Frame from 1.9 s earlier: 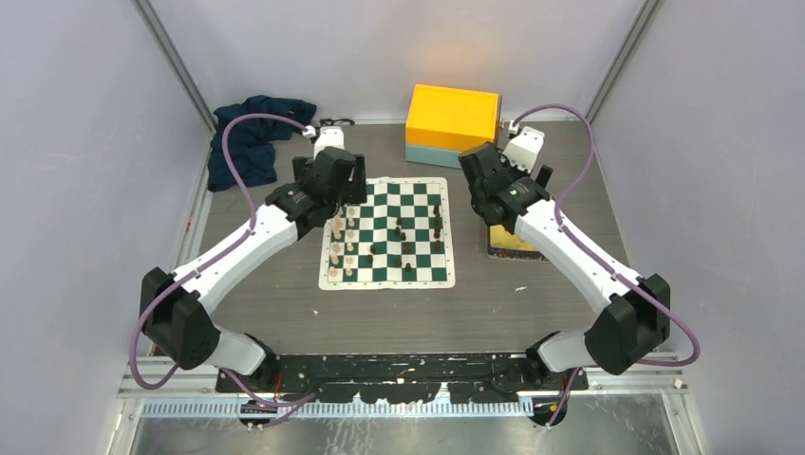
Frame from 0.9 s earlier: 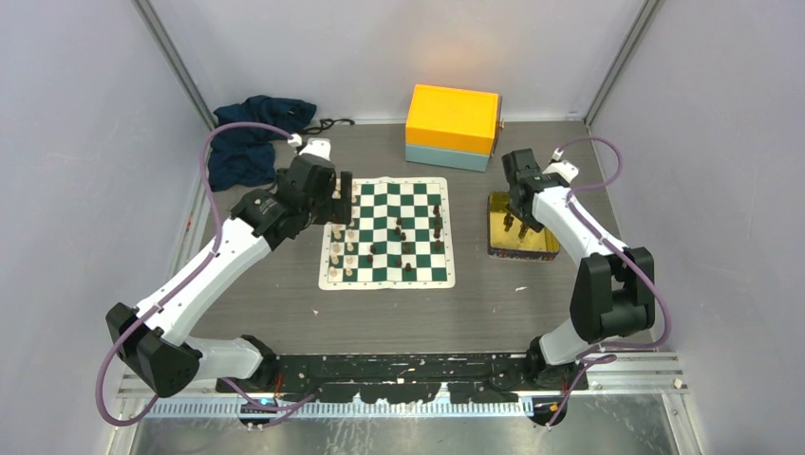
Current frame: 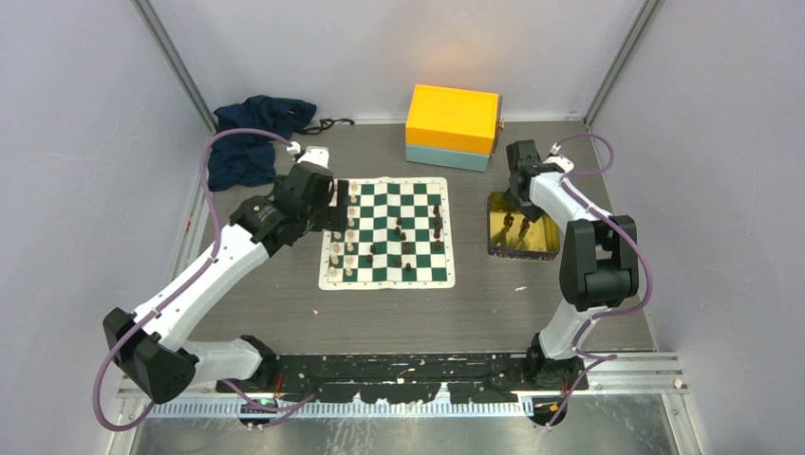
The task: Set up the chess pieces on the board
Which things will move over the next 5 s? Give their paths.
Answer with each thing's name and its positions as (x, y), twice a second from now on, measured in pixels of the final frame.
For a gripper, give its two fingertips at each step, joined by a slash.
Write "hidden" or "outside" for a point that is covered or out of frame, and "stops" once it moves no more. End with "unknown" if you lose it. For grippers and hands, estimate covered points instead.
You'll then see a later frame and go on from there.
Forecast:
robot's right gripper: (518, 206)/(533, 217) (523, 205)/(537, 217) (523, 207)/(535, 218) (525, 211)/(535, 220) (526, 216)/(529, 219) (521, 211)/(524, 214) (516, 200)/(519, 204) (485, 158)/(489, 160) (450, 176)/(455, 176) (439, 180)/(443, 180) (433, 182)/(437, 182)

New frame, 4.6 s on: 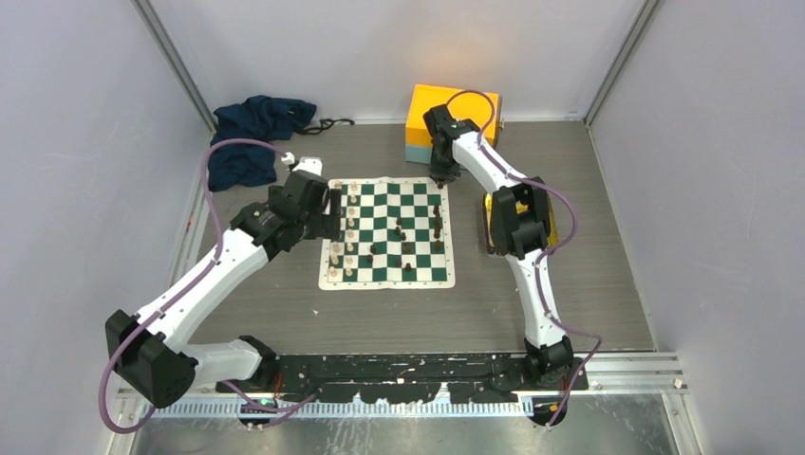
yellow and teal box: (453, 127) (453, 127) (453, 127) (453, 127) (453, 127) (453, 127) (454, 127) (457, 126) (466, 123) (499, 121) (527, 121)
robot's left gripper: (292, 223)/(332, 225) (291, 223)/(331, 225) (291, 223)/(331, 225) (291, 223)/(331, 225) (290, 223)/(330, 225) (289, 225)/(329, 227) (284, 236)/(323, 236) (287, 243)/(325, 242) (289, 241)/(327, 241) (295, 234)/(332, 233) (298, 223)/(336, 222)
robot's right gripper: (438, 183)/(442, 183) (433, 182)/(437, 182) (427, 183)/(432, 183) (424, 183)/(428, 183) (433, 181)/(437, 181) (399, 188)/(403, 187) (386, 156)/(390, 155) (393, 150)/(397, 149) (412, 146)/(416, 145) (472, 135)/(476, 134) (451, 132)/(455, 131)

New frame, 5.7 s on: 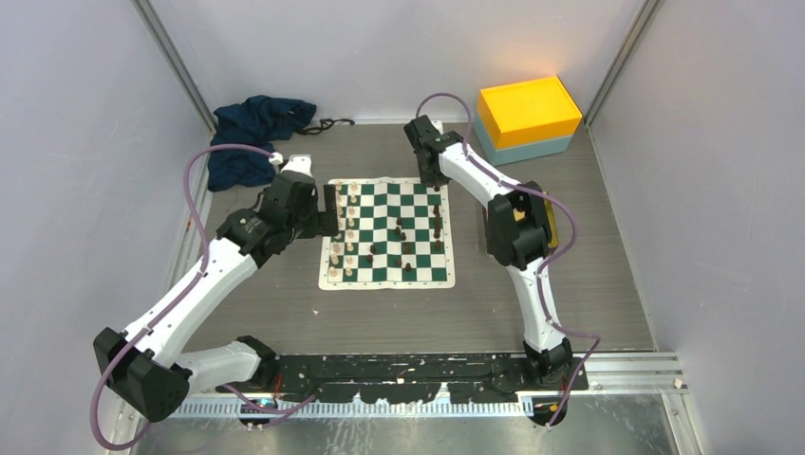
robot's right gripper: (435, 185)/(440, 184) (434, 188)/(438, 187) (432, 183)/(436, 183) (431, 183)/(435, 183) (428, 185)/(439, 185) (430, 183)/(441, 182) (474, 158)/(488, 161) (521, 205)/(532, 213) (520, 208)/(531, 216) (522, 214)/(532, 222) (521, 220)/(530, 227)

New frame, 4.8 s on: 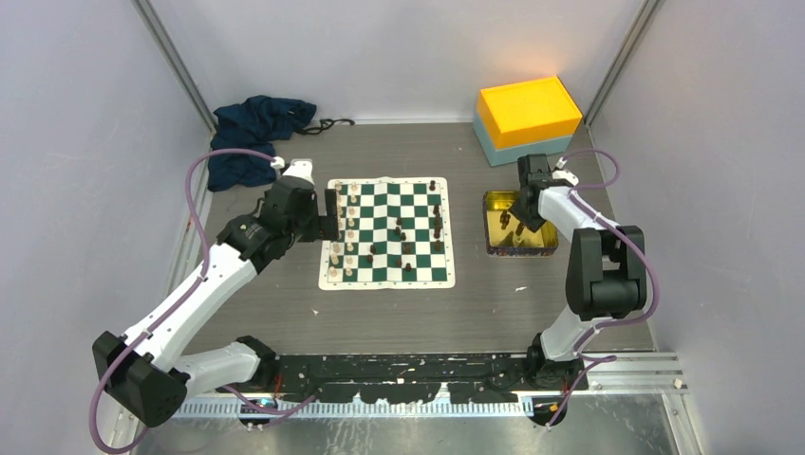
dark chess piece: (521, 226) (519, 229) (519, 229) hidden hidden (467, 163) (458, 169) (441, 180) (435, 188) (434, 193) (434, 196)
robot's right gripper: (521, 219)/(530, 227) (522, 221)/(529, 227) (524, 222)/(527, 225) (526, 224)/(529, 228) (530, 210)/(533, 215) (488, 157)/(492, 159) (449, 174)/(454, 174) (439, 180)/(443, 180) (432, 190)/(437, 189) stops

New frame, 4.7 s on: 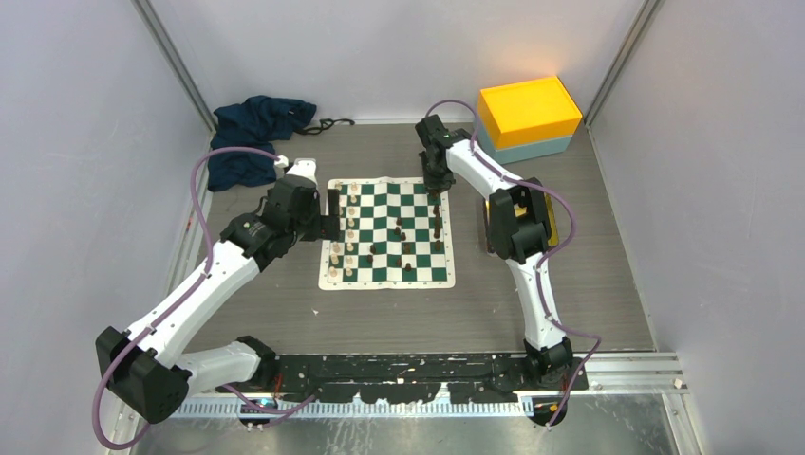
robot's right gripper: (431, 194)/(436, 193) (430, 194)/(437, 193) (428, 198)/(439, 197) (429, 191)/(439, 189) (423, 178)/(433, 176) (398, 192)/(407, 189) (394, 210)/(404, 207) (393, 218)/(403, 215) stops

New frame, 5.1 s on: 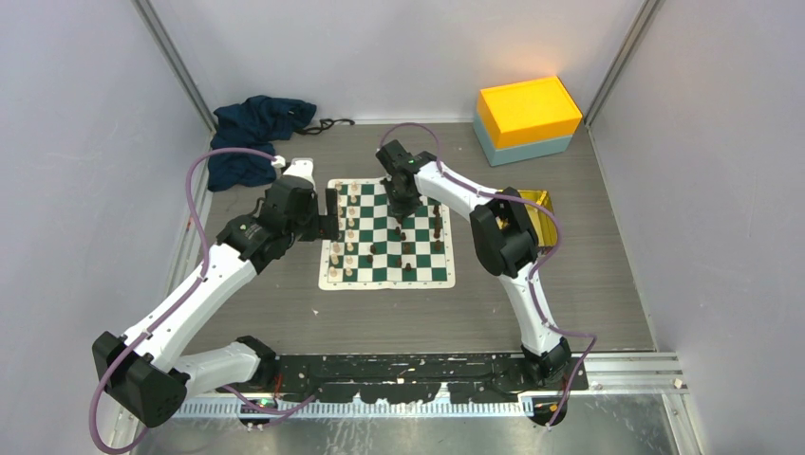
dark chess pawn: (399, 221) (412, 199) (419, 190) (420, 189) (420, 189) (420, 189) (420, 189) hidden hidden hidden hidden
robot's right gripper: (400, 218)/(402, 217) (411, 194)/(414, 193) (418, 189)/(421, 189) (417, 187)/(420, 186) (416, 188)/(423, 187) (415, 188)/(424, 186) (402, 185)/(411, 182) (395, 226)/(403, 222) stops

